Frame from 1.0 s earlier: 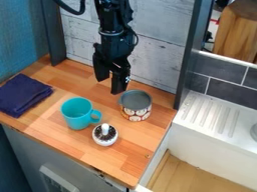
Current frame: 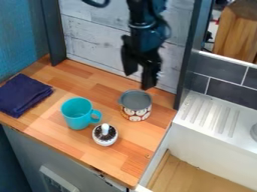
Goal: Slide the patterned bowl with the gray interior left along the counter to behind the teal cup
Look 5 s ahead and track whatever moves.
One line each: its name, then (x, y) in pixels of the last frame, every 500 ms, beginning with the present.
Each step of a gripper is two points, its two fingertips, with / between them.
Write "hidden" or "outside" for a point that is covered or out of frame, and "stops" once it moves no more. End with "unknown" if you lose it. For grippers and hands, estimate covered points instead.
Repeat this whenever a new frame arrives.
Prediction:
patterned bowl with gray interior: (135, 105) (135, 105) (135, 105) (129, 102) (119, 96) (109, 90) (93, 84) (82, 80) (78, 78) stops
black robot gripper: (131, 74)/(147, 89) (149, 94)/(165, 110) (158, 108)/(174, 124) (150, 110)/(166, 125) (137, 107)/(152, 120) (123, 103)/(138, 115) (107, 97)/(123, 106) (93, 95)/(109, 103) (86, 91)/(103, 99) (86, 86)/(102, 97) (84, 87)/(99, 102)

